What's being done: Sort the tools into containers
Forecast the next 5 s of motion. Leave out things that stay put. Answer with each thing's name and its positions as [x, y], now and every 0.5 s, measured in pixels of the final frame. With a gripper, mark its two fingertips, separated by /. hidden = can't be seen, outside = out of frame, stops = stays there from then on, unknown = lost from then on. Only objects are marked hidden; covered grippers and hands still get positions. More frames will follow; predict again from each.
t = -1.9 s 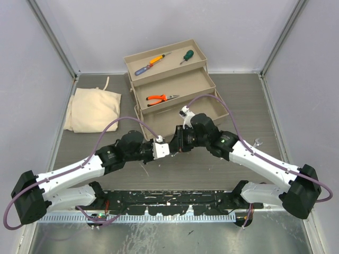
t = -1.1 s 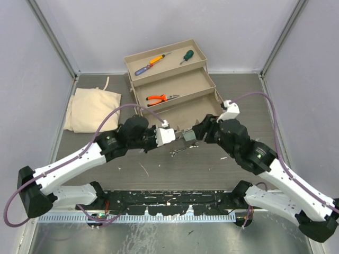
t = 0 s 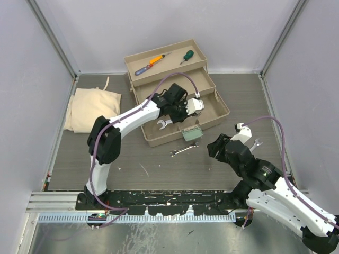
small silver wrench: [184, 149] [184, 149] [184, 149] [184, 149] [184, 149] [184, 149] [184, 149] [184, 149] [184, 149] [185, 152] [186, 166]
robot's left gripper: [182, 118]/[183, 120] [183, 120]/[184, 122] [182, 117]/[184, 124] [184, 97]/[189, 105] [174, 96]/[184, 106] [151, 105]/[164, 113] [141, 105]/[156, 113] [138, 109]/[154, 117] [138, 110]/[153, 117] [133, 114]/[149, 122] [133, 116]/[149, 122]
robot's right gripper: [208, 146]/[219, 148] [208, 146]/[219, 149] [209, 148]/[220, 151] [209, 144]/[222, 147] [210, 141]/[224, 145] [199, 147]/[212, 149] [188, 147]/[199, 147] [185, 146]/[193, 145] [183, 145]/[190, 143] [179, 153]/[186, 152] [184, 163]/[196, 160]

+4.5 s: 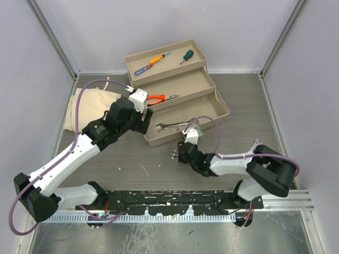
small silver wrench: [185, 152] [186, 166] [186, 166] [186, 166] [186, 166] [172, 169] [156, 172] stops
robot's left gripper: [133, 114]/[149, 121] [133, 116]/[149, 122] [133, 116]/[149, 123] [131, 121]/[148, 127] [125, 121]/[145, 126] [120, 120]/[141, 122] [120, 120]/[141, 122] [115, 124]/[136, 125] [111, 135]/[131, 131] [111, 138]/[131, 133] [116, 147]/[135, 140]
robot's right gripper: [179, 153]/[187, 151] [184, 163]/[195, 161] [190, 162]/[204, 163] [190, 159]/[204, 160] [189, 162]/[202, 163] [180, 166]/[193, 166] [160, 176]/[171, 173] [164, 171]/[174, 164] [167, 178]/[175, 169] [168, 177]/[173, 171] [168, 177]/[172, 172]

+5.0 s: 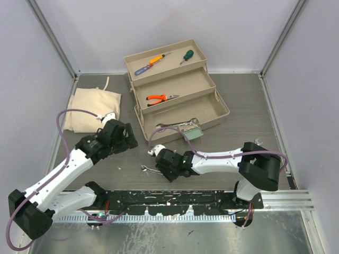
small silver wrench: [155, 171] [149, 172] [148, 171] [148, 171] hidden hidden [146, 169] stops
robot's left gripper: [117, 148]/[136, 141] [124, 155]/[140, 147] [120, 155]/[136, 146] [105, 143]/[120, 132] [105, 144]/[120, 133] [109, 150]/[124, 139] [120, 157]/[132, 148] [123, 157]/[136, 148] [115, 152]/[126, 142] [119, 156]/[129, 146] [127, 161]/[138, 152]
robot's right gripper: [167, 177]/[172, 172] [161, 177]/[164, 175] [164, 177]/[171, 172] [157, 182]/[165, 173] [156, 181]/[160, 175] [156, 180]/[160, 175] [154, 177]/[159, 174] [153, 177]/[159, 173] [151, 174]/[155, 171] stops

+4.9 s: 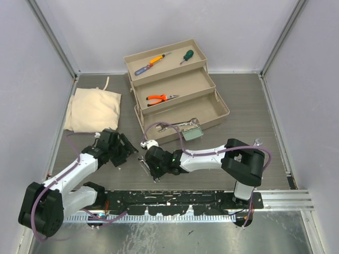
small silver wrench: [148, 169] hidden hidden hidden hidden [149, 175] [151, 174] [151, 174] [151, 174] [153, 170] [156, 167]
robot's left gripper: [126, 160]/[137, 151] [128, 160]/[138, 151] [127, 159]/[138, 150] [128, 159]/[138, 150] [128, 159]/[138, 151] [132, 161]/[141, 154] [130, 154]/[142, 150] [129, 130]/[144, 133] [132, 126]/[145, 136] [135, 128]/[145, 141] [144, 139]/[149, 153]
robot's right gripper: [152, 174]/[154, 173] [156, 178]/[164, 172] [155, 181]/[162, 174] [152, 181]/[159, 175] [151, 181]/[156, 177] [154, 180]/[157, 178] [159, 175]/[164, 172] [161, 180]/[169, 174] [156, 187]/[164, 180] [161, 181]/[168, 175] [169, 168]/[175, 163]

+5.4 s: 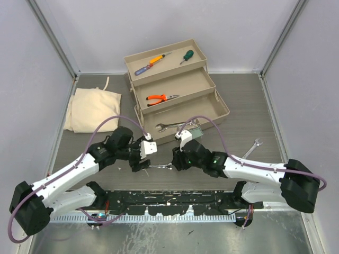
robot's left gripper: [147, 152]/[149, 166] [147, 162]/[147, 174] [145, 163]/[145, 174] [147, 164]/[147, 169] [149, 167]/[149, 172] [145, 161]/[145, 171] [143, 164]/[144, 173] [145, 169]/[145, 175] stops
robot's right gripper: [172, 163]/[179, 159] [176, 166]/[182, 162] [177, 167]/[183, 163] [179, 167]/[185, 163] [179, 166]/[187, 162] [180, 166]/[188, 162] [180, 167]/[188, 163] [179, 167]/[187, 163] [178, 166]/[188, 161] [175, 161]/[182, 153] [170, 179]/[171, 168]

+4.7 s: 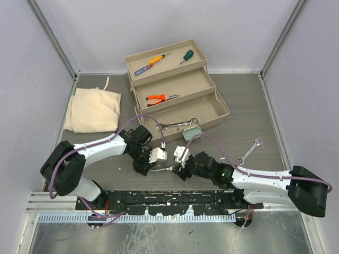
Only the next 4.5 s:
small silver wrench: [160, 170] [160, 170] [160, 170] [161, 171] [162, 171] [168, 172] [171, 168] [173, 157] [171, 134] [167, 112]
robot's left gripper: [147, 170]/[146, 174] [147, 171]/[146, 174] [147, 171]/[146, 174] [147, 171]/[147, 174] [147, 171]/[147, 173] [148, 148]/[149, 155] [145, 141]/[148, 148] [137, 130]/[146, 139] [118, 114]/[135, 118] [106, 117]/[126, 118]
robot's right gripper: [172, 170]/[177, 160] [169, 180]/[169, 169] [165, 175]/[164, 168] [158, 173]/[157, 170] [157, 170]/[157, 170] [167, 172]/[167, 172] [170, 168]/[170, 168] [173, 157]/[173, 156] [170, 131]/[170, 131] [169, 109]/[169, 109]

